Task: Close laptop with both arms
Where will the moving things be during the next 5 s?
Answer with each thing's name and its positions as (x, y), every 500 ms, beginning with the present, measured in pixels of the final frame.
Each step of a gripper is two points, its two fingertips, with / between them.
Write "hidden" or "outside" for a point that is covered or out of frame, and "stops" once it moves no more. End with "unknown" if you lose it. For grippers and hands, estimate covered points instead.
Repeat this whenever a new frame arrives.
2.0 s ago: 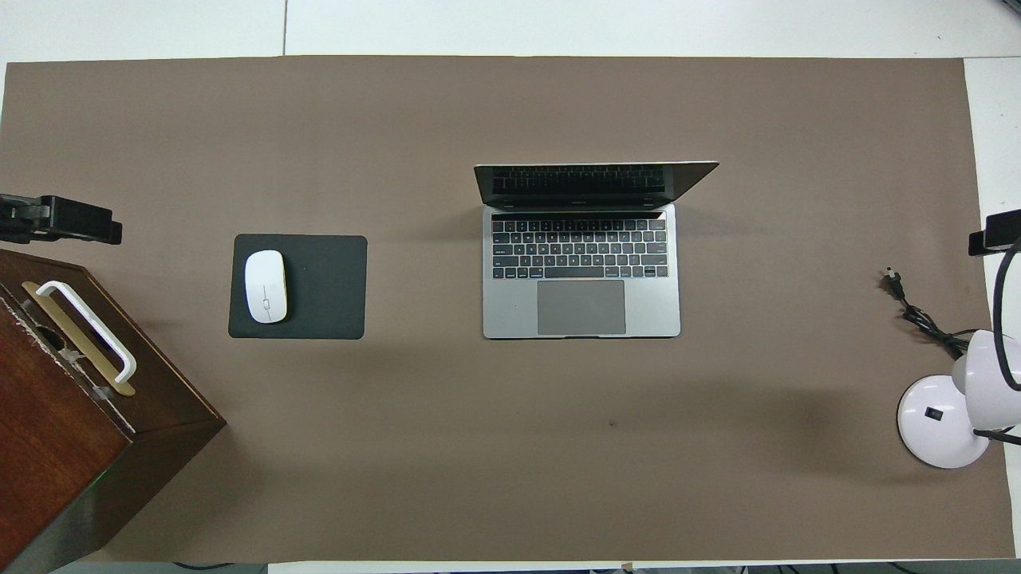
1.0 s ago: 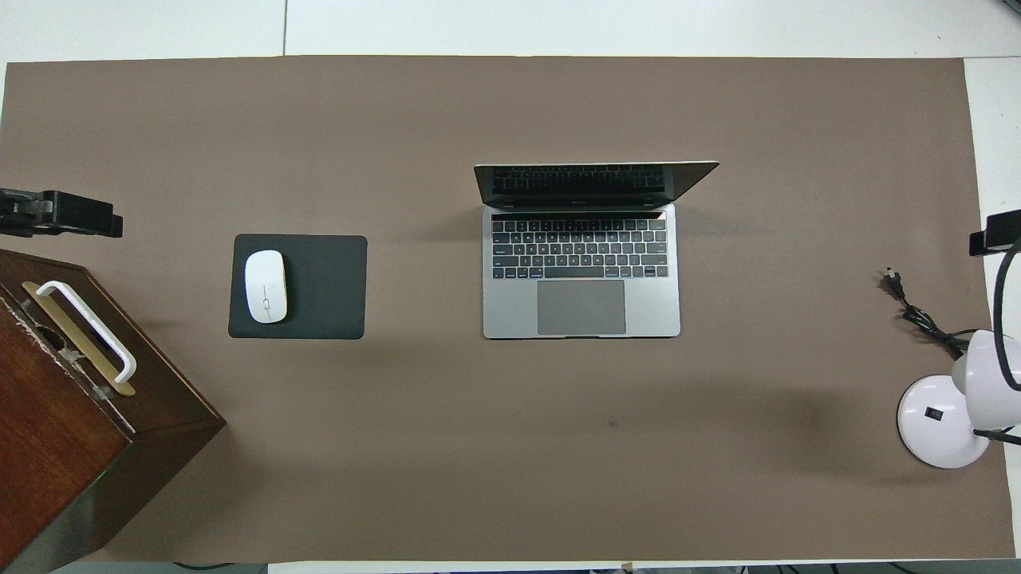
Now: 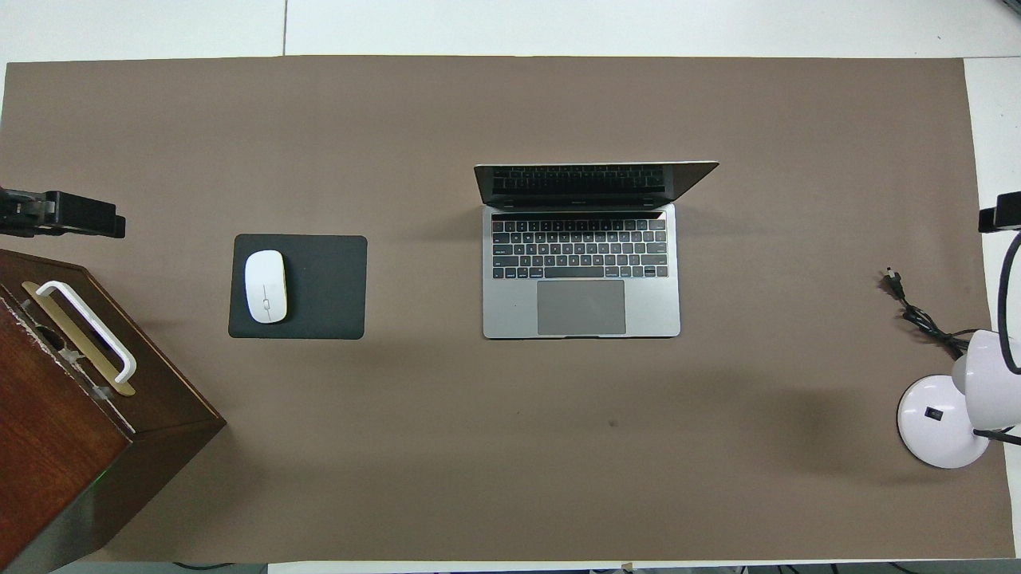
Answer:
robot's left gripper: (113, 225)/(27, 226) (111, 226)/(32, 227) (82, 223)/(77, 223) (145, 207)/(144, 207) (270, 231)/(270, 231) (363, 260)/(363, 259) (432, 275)/(431, 275) (471, 285)/(470, 285) (482, 293)/(482, 292) (491, 300)/(490, 300) (495, 306)/(495, 305)
robot's right gripper: outside/(986, 222) outside/(962, 172) (994, 121)/(908, 127) (974, 102)/(892, 109) (961, 89)/(879, 97) (916, 74)/(841, 84) (884, 48)/(815, 60) (834, 6)/(766, 21) (804, 1)/(725, 20) (763, 2)/(687, 20) (732, 9)/(669, 21)

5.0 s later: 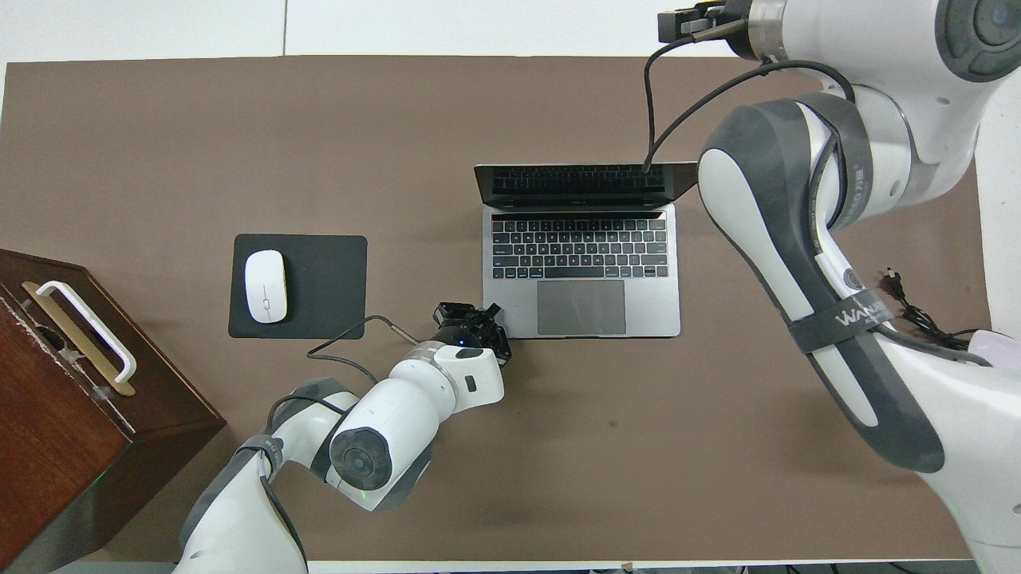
silver laptop: (584, 249) (584, 249) (584, 249) (584, 249) (584, 249) (584, 253) (584, 264) stops
robot's right gripper: (732, 9)/(669, 21) (684, 17)/(680, 18) (681, 18)/(681, 18) (653, 57)/(652, 57) (656, 116)/(655, 116) (646, 155)/(646, 155) (634, 184)/(633, 184) (616, 213)/(615, 213) (596, 240)/(596, 240) (580, 260)/(579, 260) (578, 261)/(578, 261)

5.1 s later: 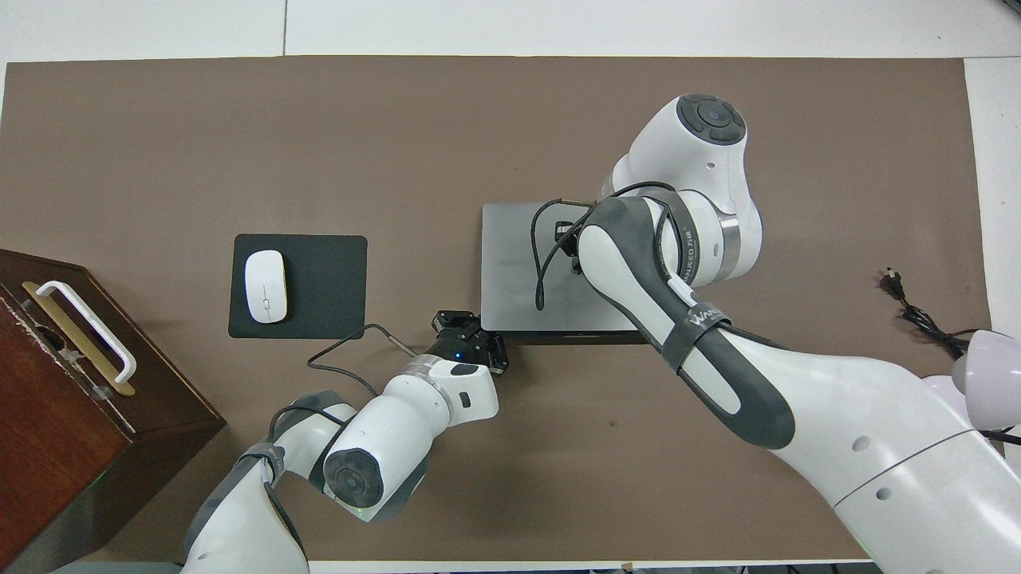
robot's left gripper: (495, 312)/(494, 311) (495, 312)/(494, 311) (495, 312)/(494, 311) (495, 311)/(494, 311) (477, 319)/(477, 319) (414, 339)/(413, 339) (346, 337)/(343, 336) (265, 320)/(203, 303) (160, 281)/(76, 275) (86, 244)/outside (114, 236)/(30, 236)
robot's right gripper: (577, 261)/(576, 261) (582, 244)/(581, 244) (675, 177)/(649, 172) (880, 156)/(805, 161) outside/(954, 198) outside/(1013, 220) outside/(1009, 231) outside/(1004, 223) stops

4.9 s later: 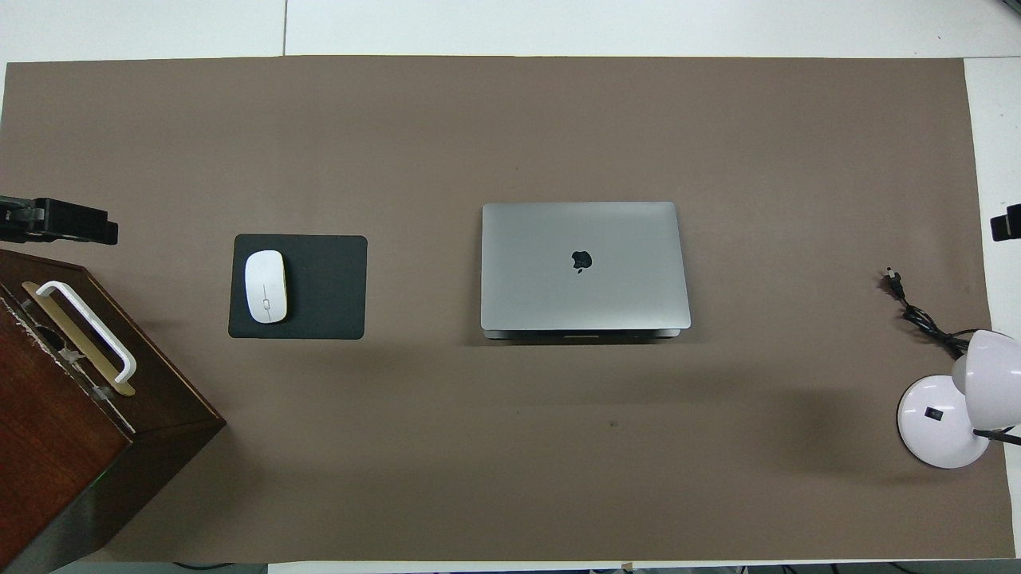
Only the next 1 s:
robot's right gripper: outside/(1000, 228) outside/(997, 228) outside/(966, 233)

